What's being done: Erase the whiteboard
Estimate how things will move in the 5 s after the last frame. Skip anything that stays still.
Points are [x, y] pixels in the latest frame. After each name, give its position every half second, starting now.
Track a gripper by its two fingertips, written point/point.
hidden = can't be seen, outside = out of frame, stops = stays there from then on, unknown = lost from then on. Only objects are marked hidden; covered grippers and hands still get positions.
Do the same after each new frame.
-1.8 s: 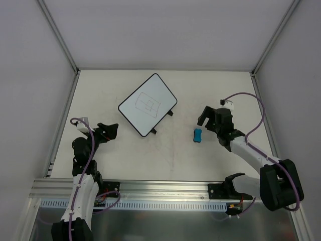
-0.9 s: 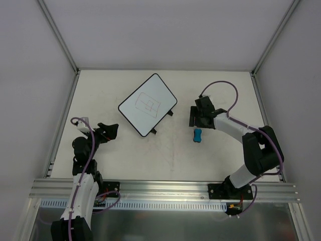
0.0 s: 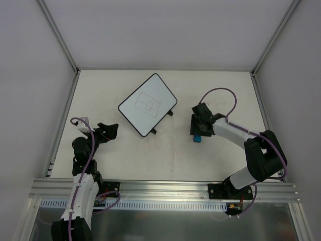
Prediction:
blue eraser: [198, 136] [198, 136] [198, 136] [198, 136] [197, 135] [195, 133] [187, 115] [168, 98] [161, 92] [156, 89] [153, 91]
robot's left gripper: [105, 126]/[117, 124] [105, 126]/[117, 124] [105, 126]/[117, 124] [105, 126]/[117, 124] [105, 127]/[117, 124] [105, 126]/[117, 124] [109, 123]/[120, 122] [113, 120]/[123, 121] [116, 119]/[124, 118] [127, 119]/[134, 118] [127, 115]/[133, 115]
robot's right gripper: [193, 133]/[202, 134] [194, 135]/[200, 136] [194, 135]/[201, 136] [194, 135]/[200, 136] [194, 134]/[200, 135] [194, 133]/[198, 133] [185, 114]/[189, 114] [167, 98]/[171, 97] [156, 85]/[160, 85] [155, 88]/[158, 87] [151, 91]/[155, 90]

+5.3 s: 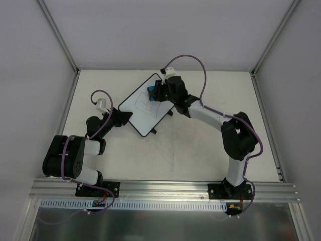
blue eraser: [151, 93] [146, 96] [142, 98] [138, 98] [136, 99] [137, 96] [150, 91] [153, 92] [143, 98] [134, 104] [133, 106]
robot's right gripper: [150, 93]/[154, 92] [145, 95]/[148, 94] [141, 97]/[145, 96] [136, 99]/[139, 97] [135, 99]/[138, 98] [136, 95]/[139, 94] [149, 90]/[152, 90] [154, 90]/[157, 90] [139, 99]/[143, 98] [132, 105]/[135, 103] [130, 107]/[133, 105]

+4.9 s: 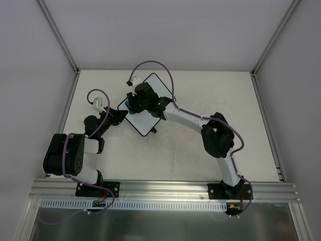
blue eraser: [130, 107] [143, 104] [156, 100] [162, 100] [161, 101] [152, 106] [141, 112] [141, 113] [150, 115] [157, 116] [160, 116]
robot's right gripper: [129, 107]/[132, 106] [142, 103]/[146, 103] [155, 99]/[158, 99] [161, 99]/[164, 100] [160, 99]/[163, 100] [150, 106]/[153, 106] [138, 113]/[141, 112] [140, 112]/[144, 113] [149, 114]/[152, 115] [157, 115]/[160, 116] [159, 115]/[162, 116]

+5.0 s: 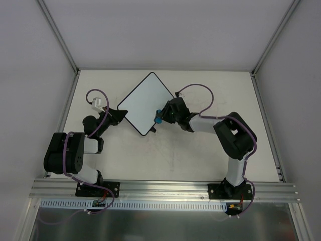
blue eraser: [159, 116] [174, 115] [186, 130] [188, 134] stops
robot's left gripper: [126, 110]/[127, 110] [126, 110]/[126, 110] [126, 110]/[126, 110] [126, 111]/[126, 111] [126, 111]/[126, 111] [124, 113]/[128, 111] [121, 114]/[129, 112] [115, 110]/[124, 109] [109, 120]/[121, 118] [109, 130]/[121, 128] [108, 134]/[120, 131]
robot's right gripper: [158, 115]/[161, 116] [173, 114]/[176, 114] [184, 128]/[188, 128] [186, 133]/[190, 133] [183, 133]/[192, 133] [183, 135]/[193, 134] [182, 133]/[194, 132] [183, 128]/[199, 127] [192, 123]/[209, 121] [197, 130]/[214, 129] [194, 129]/[210, 128]

